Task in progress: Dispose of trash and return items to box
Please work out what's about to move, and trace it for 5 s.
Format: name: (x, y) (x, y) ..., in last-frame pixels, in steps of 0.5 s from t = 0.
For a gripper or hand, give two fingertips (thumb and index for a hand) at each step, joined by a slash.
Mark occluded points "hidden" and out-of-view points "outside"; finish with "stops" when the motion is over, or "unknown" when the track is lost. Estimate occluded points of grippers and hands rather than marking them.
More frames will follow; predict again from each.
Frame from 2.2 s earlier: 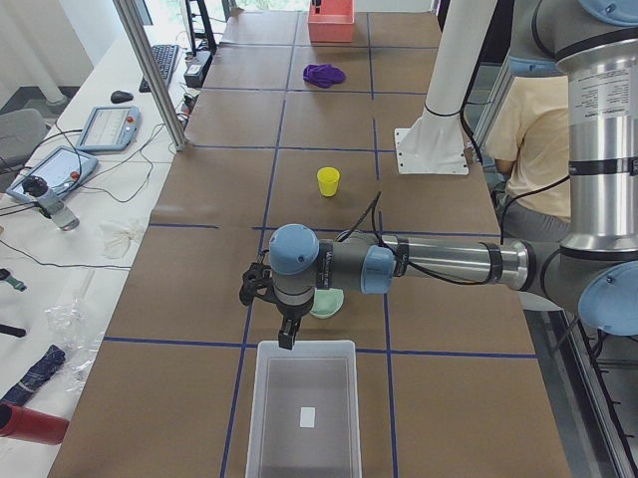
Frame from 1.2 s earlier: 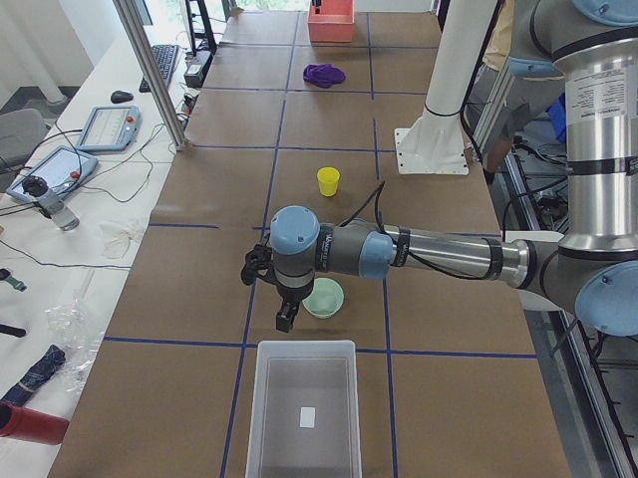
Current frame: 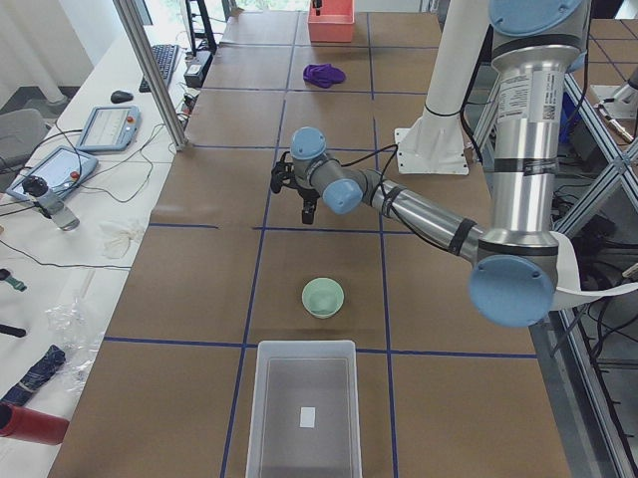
yellow cup: hidden hidden hidden (328, 181) (328, 181) (321, 175) (313, 167) (298, 238) (282, 316) (301, 378) hidden
green-handled tool: hidden hidden hidden hidden hidden hidden (100, 20) (95, 27) (91, 35) stops
left gripper: (306, 224)/(309, 220) (314, 214)/(316, 210) (321, 204)/(322, 200) (329, 195)/(329, 190) (332, 196)/(331, 191) (324, 188)/(324, 183) (314, 178)/(315, 174) (289, 250)/(292, 246) (263, 330)/(268, 326) (279, 406)/(284, 400) (288, 416)/(293, 410)
hand (holding tool) on the left: outside outside outside outside outside outside (97, 10)/(102, 14) (90, 16)/(96, 20) (83, 22)/(90, 27) (77, 23)/(85, 28) (80, 26)/(88, 30)
hand (using mouse) on the right: outside outside outside outside outside outside (69, 3)/(66, 6) (44, 24)/(41, 28) (18, 47)/(15, 52) (46, 74)/(46, 82) (74, 81)/(76, 88)

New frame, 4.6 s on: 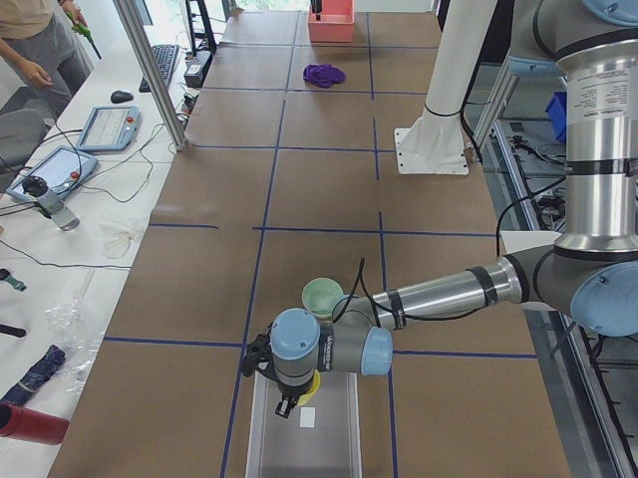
yellow cup: (304, 386) hidden hidden hidden hidden (323, 376) stops
purple cloth: (324, 75) (324, 75) (324, 75) (324, 75) (324, 75) (324, 75) (324, 75) (323, 76) (323, 77) (321, 53) (319, 30)
green-handled tool: (87, 38) (90, 39) (92, 40) (96, 40) stops
left gripper: (281, 416)/(286, 410) (289, 416)/(294, 410) (298, 416)/(302, 410) (300, 408)/(304, 402) (282, 375)/(286, 369) (268, 344)/(272, 338) (265, 317)/(268, 311) (266, 311)/(269, 305) (267, 308)/(270, 302) (272, 299)/(275, 294) (277, 291)/(279, 285)
right gripper: (317, 21)/(320, 21) (316, 24)/(319, 24) (316, 27)/(319, 27) (315, 34)/(318, 34) (314, 51)/(318, 51) (315, 66)/(319, 66) (318, 75)/(322, 75) (318, 73)/(322, 73) (319, 70)/(322, 70) outside outside
hand (holding tool) on the left: (77, 23)/(85, 28) (80, 27)/(88, 31) (83, 30)/(91, 34) (87, 33)/(95, 35) (91, 31)/(99, 34) (94, 30)/(102, 33) (95, 29)/(104, 32) (95, 29)/(104, 32) (95, 30)/(104, 33) stops
hand (using mouse) on the right: (50, 78)/(50, 86) (77, 82)/(80, 89) (105, 86)/(111, 92) (126, 90)/(135, 94) (127, 89)/(136, 94) (127, 89)/(137, 94) (127, 89)/(137, 94) (125, 89)/(135, 94) (124, 90)/(134, 95) (116, 85)/(125, 90) (108, 81)/(117, 86)

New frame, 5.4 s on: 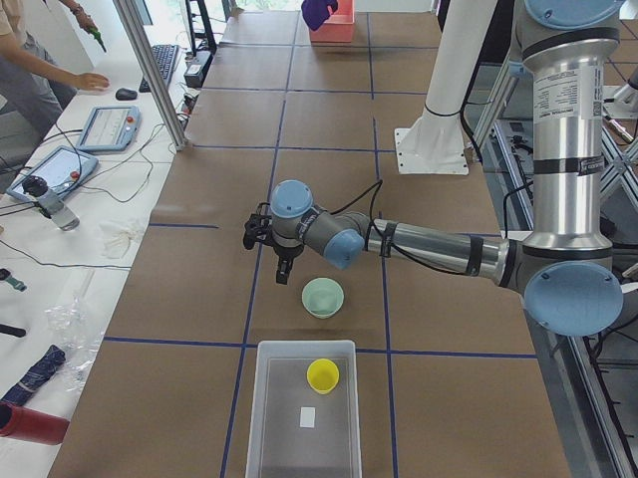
pale green bowl: (323, 298) (323, 298) (323, 298) (323, 298) (323, 298) (319, 299) (304, 303) (290, 307) (281, 323) (288, 375) (294, 428)
purple cloth: (318, 11) (328, 6) (331, 14) (333, 21) stops
green-handled tool: (98, 39) (85, 24) (83, 21) (83, 20) (84, 21) (86, 23) (90, 29) (94, 34) (97, 39) stops
left gripper: (281, 284)/(283, 279) (282, 286)/(285, 280) (297, 288)/(299, 282) (311, 291)/(312, 285) (316, 293)/(317, 286) (316, 294)/(317, 287) (304, 295)/(306, 290) (292, 297)/(294, 292) (284, 311)/(287, 307) (289, 365)/(292, 360) (293, 418)/(296, 413)
hand (holding tool) on the left: (89, 31)/(97, 34) (81, 23)/(89, 26) (79, 20)/(87, 23) (79, 19)/(87, 22) (80, 20)/(88, 23) (81, 21)/(89, 24) (83, 25)/(92, 28) (85, 28)/(94, 31) stops
hand (using mouse) on the right: (102, 78)/(110, 83) (152, 52)/(162, 56) (158, 49)/(169, 53) (158, 50)/(169, 54) (158, 50)/(169, 54) (155, 53)/(166, 57) (143, 66)/(154, 70) (131, 78)/(142, 82) (124, 86)/(135, 90) (129, 78)/(139, 82) (133, 70)/(144, 75)

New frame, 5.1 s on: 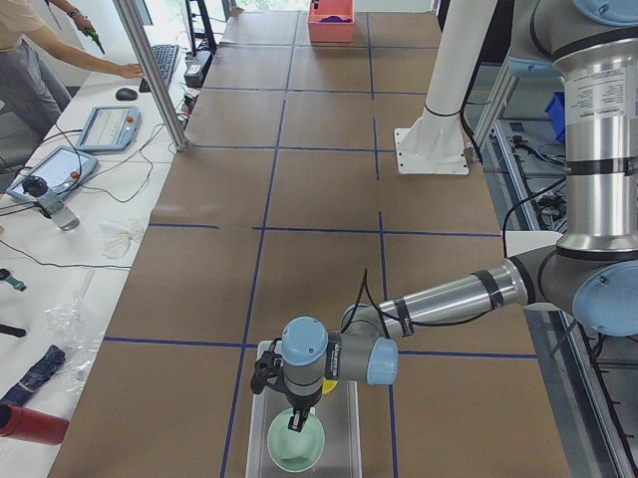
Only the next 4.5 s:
left gripper: (294, 431)/(297, 425) (296, 430)/(298, 424) (288, 425)/(291, 418) (279, 372)/(282, 365) (270, 315)/(273, 309) stops
hand (using mouse) on the right: (135, 68)/(145, 73) (135, 68)/(145, 73) (123, 82)/(132, 86) (121, 87)/(131, 91) (123, 87)/(133, 92) (127, 81)/(137, 86) (132, 74)/(142, 79) (135, 69)/(145, 74) (132, 77)/(142, 82) (129, 85)/(139, 90)

